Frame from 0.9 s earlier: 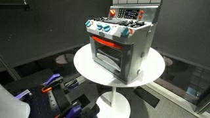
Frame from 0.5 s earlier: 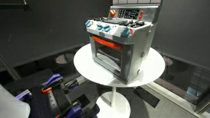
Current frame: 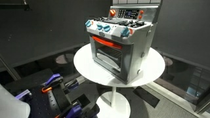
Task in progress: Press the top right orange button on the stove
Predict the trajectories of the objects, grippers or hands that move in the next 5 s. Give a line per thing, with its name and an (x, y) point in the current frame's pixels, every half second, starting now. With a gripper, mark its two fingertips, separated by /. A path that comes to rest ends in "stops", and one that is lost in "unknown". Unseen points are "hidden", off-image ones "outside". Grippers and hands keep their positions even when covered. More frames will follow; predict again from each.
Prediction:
black robot gripper: outside outside (134, 8)/(157, 5) (136, 10)/(157, 7) (138, 12)/(158, 10) (139, 13)/(158, 12) (139, 14)/(157, 13) (140, 14)/(157, 13) (141, 14)/(158, 14) (142, 14)/(159, 14) (144, 13)/(162, 13)

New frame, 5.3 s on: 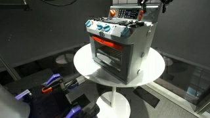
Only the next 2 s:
black robot gripper: (145, 13)/(163, 13) (138, 13)/(158, 13) outside outside outside

